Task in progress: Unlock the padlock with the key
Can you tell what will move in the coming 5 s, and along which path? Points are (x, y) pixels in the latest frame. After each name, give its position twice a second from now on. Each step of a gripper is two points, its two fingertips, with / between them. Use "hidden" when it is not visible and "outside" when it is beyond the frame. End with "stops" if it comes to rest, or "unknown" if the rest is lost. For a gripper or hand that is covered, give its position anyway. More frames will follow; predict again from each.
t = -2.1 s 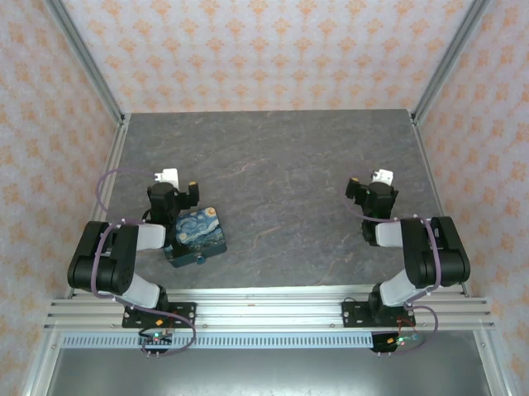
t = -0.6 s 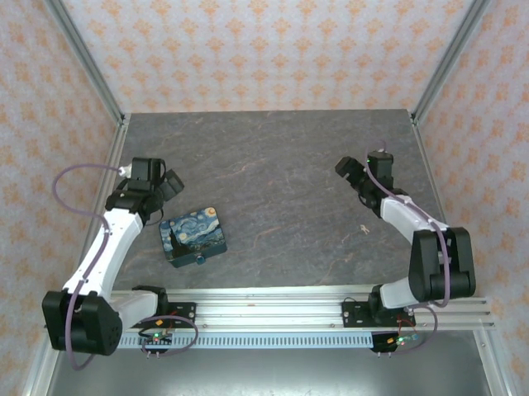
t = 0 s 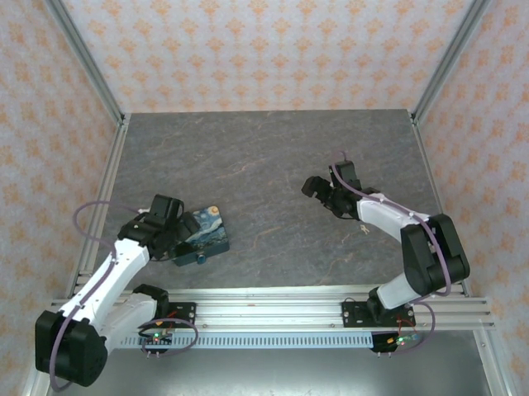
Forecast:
blue Starry Night tin box: (197, 236) (260, 218) (282, 213) (280, 210) (278, 207) (276, 205) (273, 204) (269, 204) stops
small blue padlock: (201, 259) (257, 239) (278, 233) (278, 231) (278, 229) (279, 226) (274, 225) (270, 225) stops
robot's left gripper: (166, 245)/(190, 226) (228, 216)/(253, 202) (240, 202)/(265, 190) (229, 195)/(255, 183) (227, 194)/(252, 182) (224, 192)/(250, 180) (223, 191)/(249, 180) (222, 192)/(247, 181) (225, 193)/(250, 181) stops
robot's right gripper: (308, 188)/(328, 201) (300, 196)/(315, 206) (306, 206)/(317, 215) (302, 194)/(308, 200) (294, 183)/(305, 194) (301, 190)/(316, 204) (285, 202)/(300, 215) (316, 188)/(332, 202) (355, 206)/(371, 220) (348, 216)/(363, 228) (311, 227)/(324, 237)

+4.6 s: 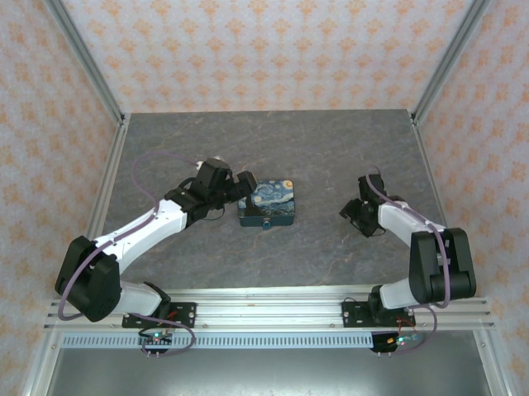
robot's right gripper: (347, 215)/(360, 227) (305, 230)/(318, 240) (314, 226)/(327, 229) (319, 236)/(330, 237) (315, 236)/(326, 237) (313, 234)/(324, 235) (311, 228)/(325, 230) (313, 231)/(325, 232) (318, 232)/(320, 232) (316, 231)/(316, 231) (307, 230)/(319, 231)

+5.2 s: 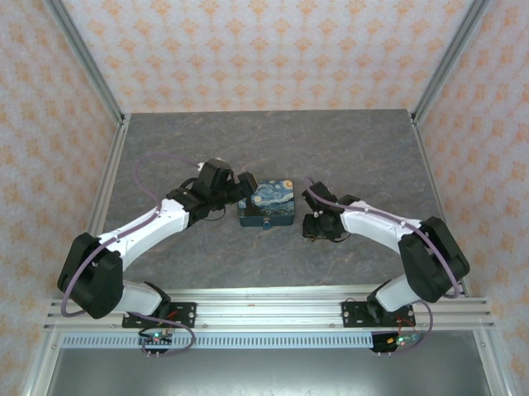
small metal keys: (314, 238) (314, 238) (312, 239) (311, 240) hidden hidden (286, 180) (288, 175) (315, 223) (321, 244) (321, 245)
robot's left gripper: (227, 195)/(251, 183) (227, 196)/(252, 184) (227, 196)/(252, 184) (227, 196)/(252, 184) (227, 196)/(252, 184) (240, 195)/(259, 178) (259, 190)/(261, 172) (268, 187)/(269, 170) (252, 191)/(259, 174) (247, 197)/(258, 179) (245, 197)/(256, 178)
robot's right gripper: (309, 232)/(320, 232) (308, 234)/(319, 234) (307, 235)/(316, 235) (308, 237)/(315, 237) (310, 235)/(310, 235) (301, 207)/(301, 207) (290, 177)/(290, 177) (289, 169)/(289, 169) (318, 225)/(318, 225) (316, 229)/(328, 235) (319, 238)/(329, 242)

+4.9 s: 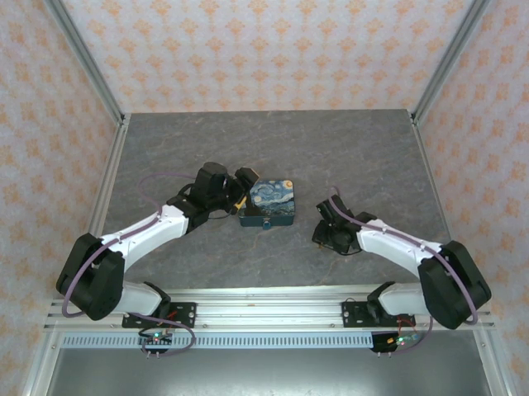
robot's right gripper: (319, 237)/(329, 241) (319, 241)/(328, 243) (319, 242)/(321, 242) (314, 235)/(314, 235) (310, 235)/(323, 239) (311, 243)/(322, 250) (312, 240)/(322, 248) (316, 239)/(326, 247) (319, 243)/(329, 251) (321, 242)/(330, 248) (325, 235)/(334, 241)

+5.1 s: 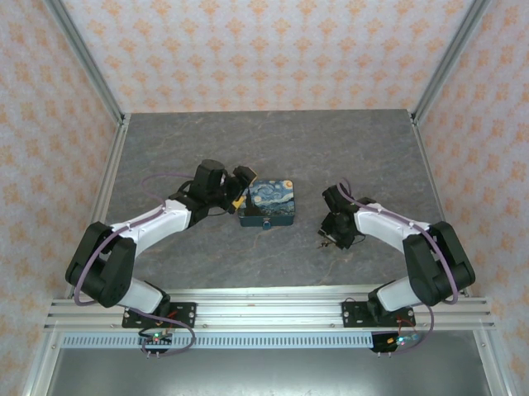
small metal keys: (324, 245) (324, 245) (324, 245) (325, 245) (320, 242) (314, 233) (309, 214) (299, 190) (295, 185) stops
robot's left gripper: (243, 197)/(255, 177) (243, 197)/(255, 177) (243, 197)/(255, 177) (242, 197)/(254, 177) (243, 197)/(254, 177) (242, 198)/(254, 180) (255, 194)/(262, 184) (274, 187)/(280, 181) (283, 187)/(288, 182) stops
robot's right gripper: (325, 235)/(334, 241) (325, 233)/(334, 239) (321, 238)/(331, 244) (324, 241)/(331, 244) (325, 242)/(325, 242) (316, 226)/(316, 226) (312, 210)/(312, 210) (302, 187)/(302, 187) (298, 185)/(298, 185) stops

